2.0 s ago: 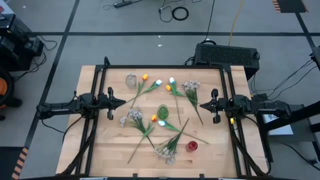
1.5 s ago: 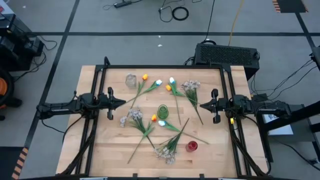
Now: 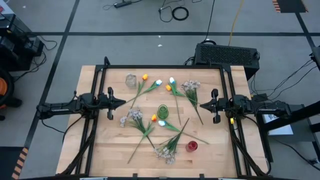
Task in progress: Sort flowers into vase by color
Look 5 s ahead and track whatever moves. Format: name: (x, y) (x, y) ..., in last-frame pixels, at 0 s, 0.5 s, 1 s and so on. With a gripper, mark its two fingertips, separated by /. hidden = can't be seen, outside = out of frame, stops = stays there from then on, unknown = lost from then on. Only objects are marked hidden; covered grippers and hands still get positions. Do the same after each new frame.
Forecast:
robot's right gripper: (200, 106)/(200, 106) (200, 106)/(200, 106) (200, 106)/(200, 106) (200, 106)/(200, 106) (200, 106)/(200, 106) (200, 106)/(200, 106) (200, 106)/(200, 106) (208, 89)/(208, 89) (193, 85)/(193, 85) (187, 100)/(187, 100) (188, 100)/(188, 100)

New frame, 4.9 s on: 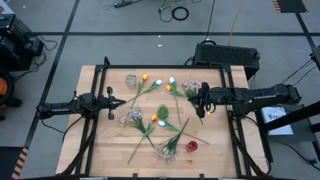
robot's left gripper: (126, 102)/(126, 103) (117, 95)/(117, 95) (128, 94)/(128, 94) (141, 110)/(141, 110) (143, 112)/(143, 112) (145, 114)/(145, 114) (145, 114)/(145, 114) (145, 113)/(145, 114) (146, 112)/(146, 113) (147, 110)/(147, 110) (147, 110)/(147, 110)
robot's right gripper: (188, 100)/(188, 100) (188, 100)/(188, 100) (187, 101)/(187, 101) (185, 104)/(185, 104) (182, 105)/(182, 105) (180, 101)/(180, 101) (179, 101)/(179, 101) (176, 100)/(177, 98) (175, 101)/(177, 99) stops

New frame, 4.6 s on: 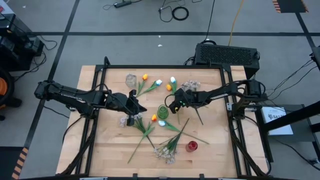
white tulip: (175, 97) (175, 97) (173, 96) (172, 95) (174, 91) (177, 89) (177, 89) (176, 92) (173, 98) (170, 105) (168, 108)
yellow tulip: (184, 96) (184, 96) (180, 96) (178, 97) stops
robot's left gripper: (147, 110)/(147, 110) (147, 110)/(147, 110) (147, 110)/(147, 110) (147, 110)/(147, 110) (147, 110)/(147, 110) (148, 109)/(148, 110) (151, 105)/(151, 106) (157, 105)/(157, 108) (165, 101)/(165, 107) (171, 107)/(170, 113) (171, 106)/(170, 113)
robot's right gripper: (172, 102)/(176, 99) (174, 101)/(176, 99) (175, 100)/(175, 100) (175, 96)/(175, 96) (177, 93)/(177, 93) (182, 92)/(182, 92) (182, 94)/(182, 94) (180, 97)/(180, 97) (178, 103)/(178, 103) (173, 109)/(173, 109) (172, 109)/(172, 109)

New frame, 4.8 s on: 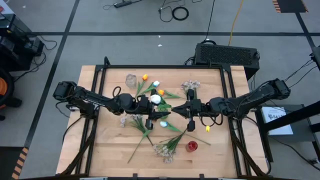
white tulip: (169, 109) (167, 108) (167, 107) (165, 109) (161, 114) (156, 118) (175, 128) (177, 134) (178, 135) (180, 136) (181, 134)
robot's left gripper: (171, 106)/(170, 113) (171, 105)/(171, 111) (171, 106)/(171, 109) (170, 109)/(170, 109) (161, 112)/(160, 113) (160, 121)/(160, 122) (182, 129)/(182, 130) (184, 136)/(183, 137) (183, 137)/(183, 138) (188, 135)/(187, 136) (188, 135)/(188, 136)
robot's right gripper: (172, 109)/(172, 109) (171, 109)/(171, 109) (170, 108)/(170, 108) (170, 109)/(170, 108) (177, 112)/(177, 102) (190, 110)/(190, 100) (193, 106)/(195, 97) stops

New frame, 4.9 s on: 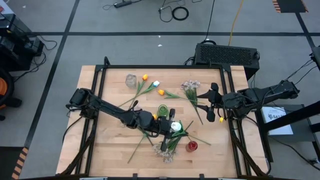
white tulip: (181, 134) (182, 135) (184, 138) (185, 140) stops
robot's left gripper: (188, 135)/(188, 136) (187, 136)/(187, 137) (190, 139)/(189, 140) (191, 141)/(191, 142) (191, 141)/(191, 142) (191, 139)/(190, 144) (185, 137)/(183, 144) (180, 145)/(179, 152) (183, 143)/(183, 150) (184, 142)/(184, 147) (185, 142)/(185, 147)

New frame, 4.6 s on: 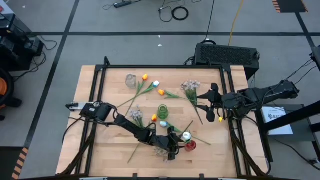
robot's left gripper: (184, 142)/(184, 147) (185, 142)/(185, 147) (186, 141)/(186, 146) (181, 141)/(181, 146) (163, 126)/(164, 132) (158, 124)/(159, 130) stops
robot's right gripper: (195, 106)/(196, 98) (195, 106)/(196, 98) (195, 106)/(196, 98) (197, 106)/(199, 98) (201, 114)/(203, 107) (202, 135)/(203, 128) (201, 141)/(202, 135) (200, 141)/(201, 135) (200, 144)/(201, 137) (200, 141)/(201, 140) (201, 141)/(201, 141)

